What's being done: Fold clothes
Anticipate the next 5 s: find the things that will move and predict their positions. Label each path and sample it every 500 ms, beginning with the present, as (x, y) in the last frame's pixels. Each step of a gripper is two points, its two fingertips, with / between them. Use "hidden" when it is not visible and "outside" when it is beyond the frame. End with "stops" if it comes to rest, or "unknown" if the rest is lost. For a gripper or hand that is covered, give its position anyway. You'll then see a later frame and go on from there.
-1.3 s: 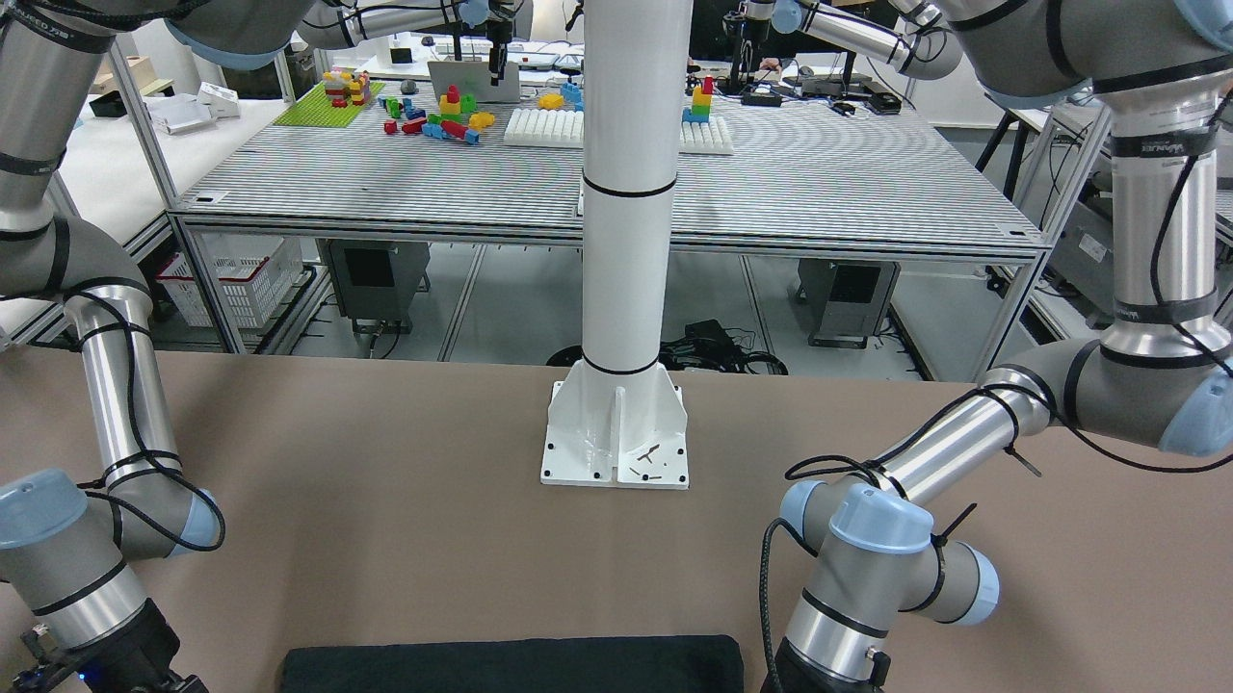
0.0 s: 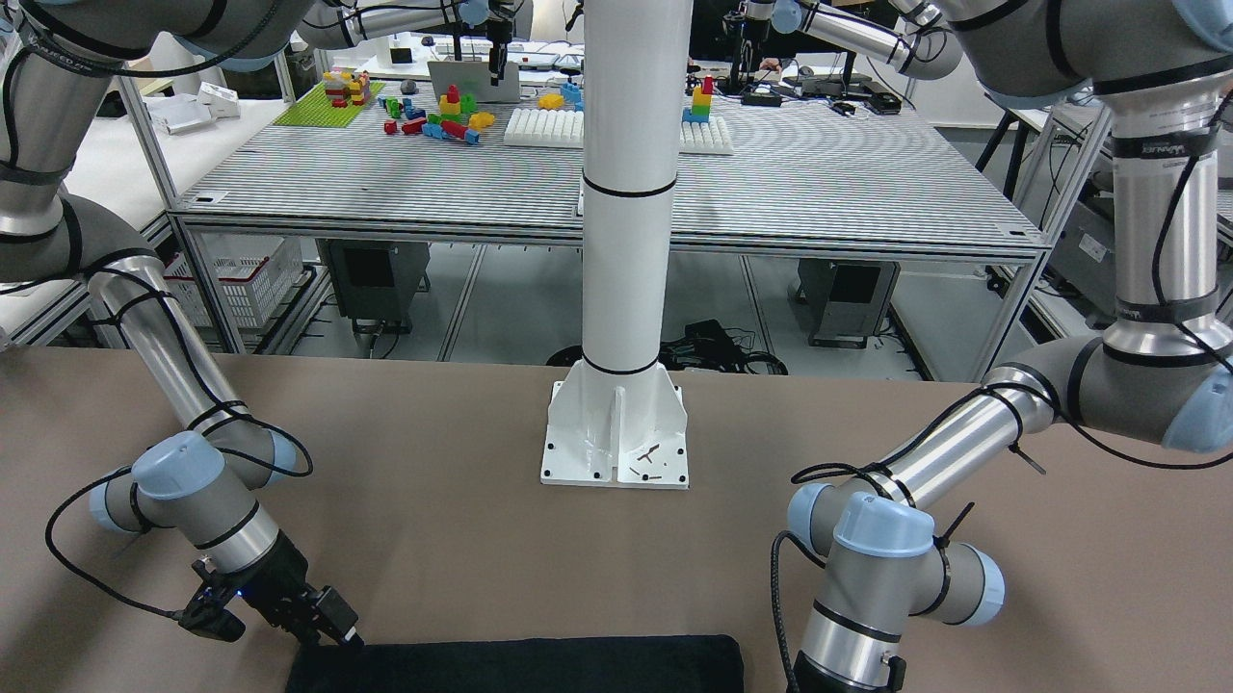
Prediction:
left gripper: (358, 643)/(314, 645) (347, 643)/(304, 642) (336, 643)/(294, 640) (328, 647)/(287, 641) (345, 681)/(305, 675) (332, 680)/(291, 670) (312, 666)/(268, 653) (313, 664)/(283, 656) (314, 661)/(298, 659) (324, 645)/(315, 645) (340, 618)/(332, 620)

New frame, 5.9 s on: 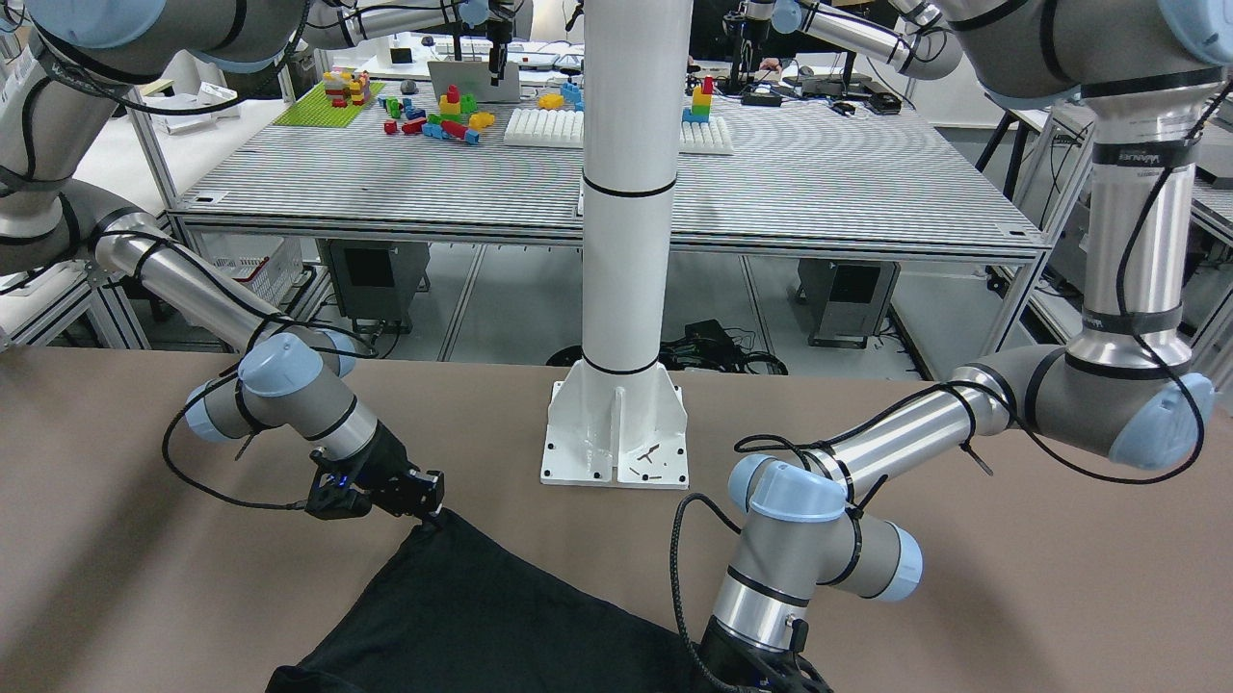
black garment: (485, 624) (518, 612) (527, 610) (530, 610) (530, 610) (530, 610) (530, 610) (530, 610) (533, 610) stops
left gripper: (435, 522)/(428, 526) (516, 488)/(508, 493) (505, 536)/(468, 545) (479, 589)/(419, 600) (468, 615)/(404, 627) (463, 625)/(397, 636) (461, 626)/(394, 636) (459, 627)/(392, 637) stops

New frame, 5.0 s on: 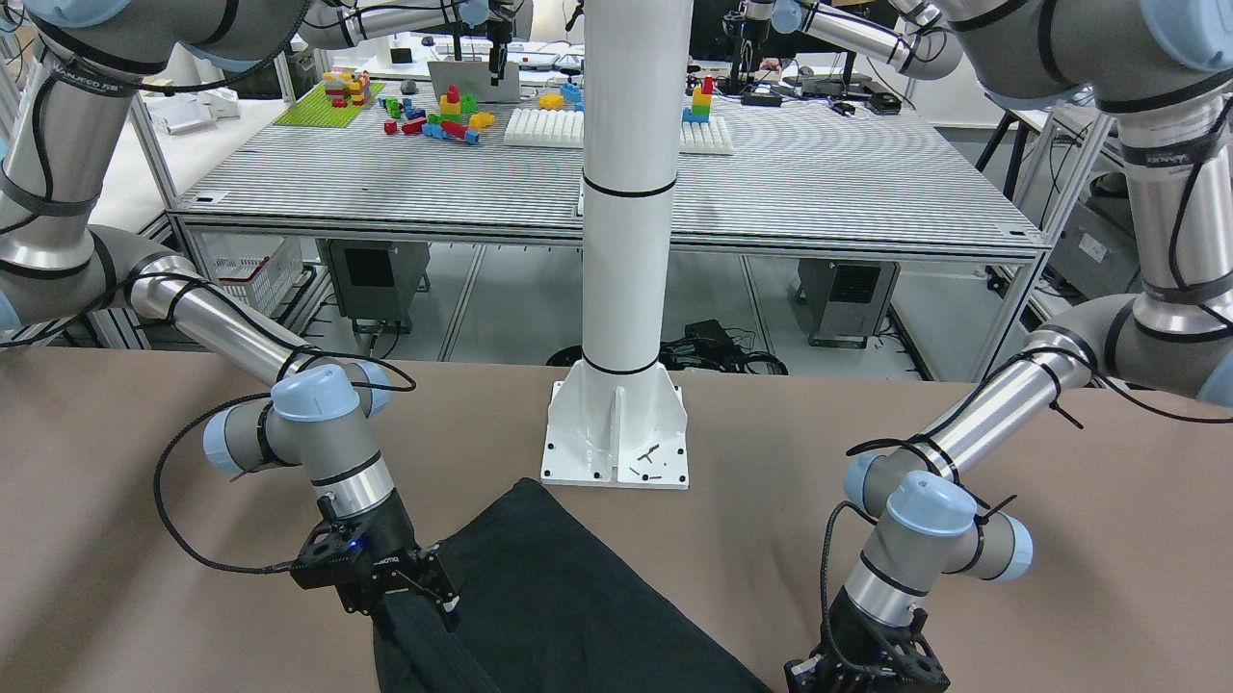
black garment: (541, 610) (553, 614) (563, 618) (571, 626) (579, 633) stops

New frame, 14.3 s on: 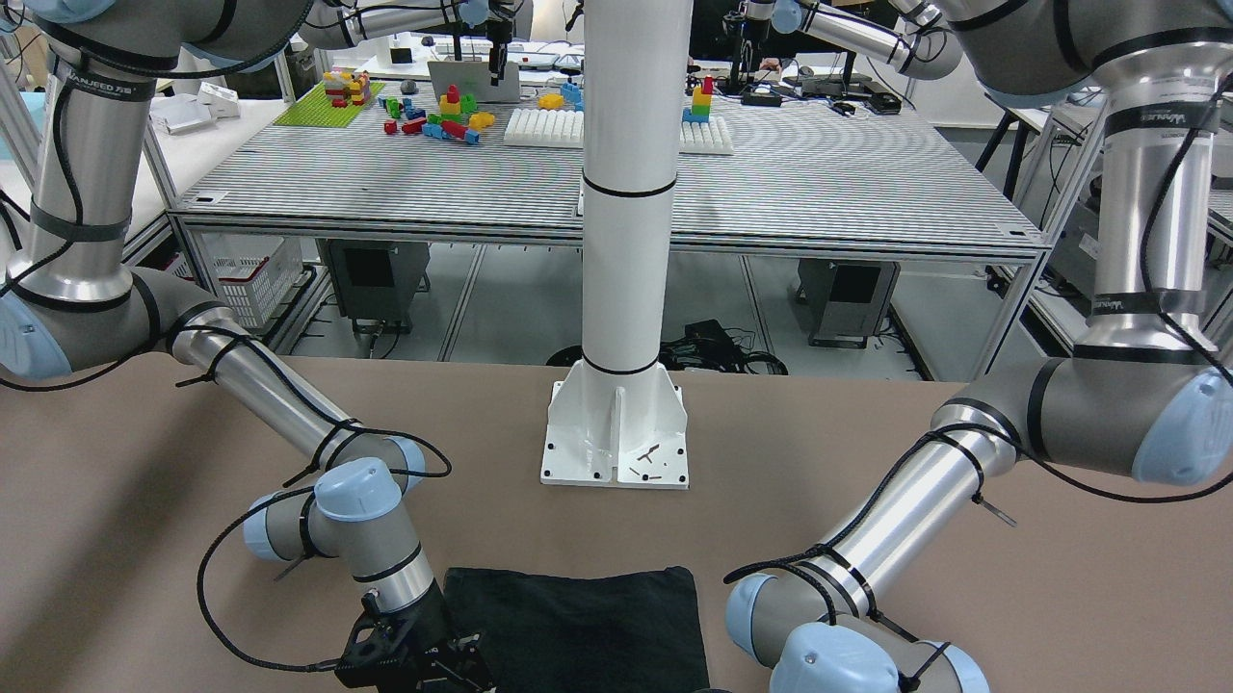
black garment: (568, 633) (568, 633) (568, 633) (568, 633) (568, 633) (580, 637) (594, 641) stops
left gripper: outside outside (484, 620)/(434, 635) (491, 614)/(442, 626) (504, 605)/(458, 610) (520, 609)/(485, 612) (533, 616)/(512, 620) (531, 615)/(519, 618) stops

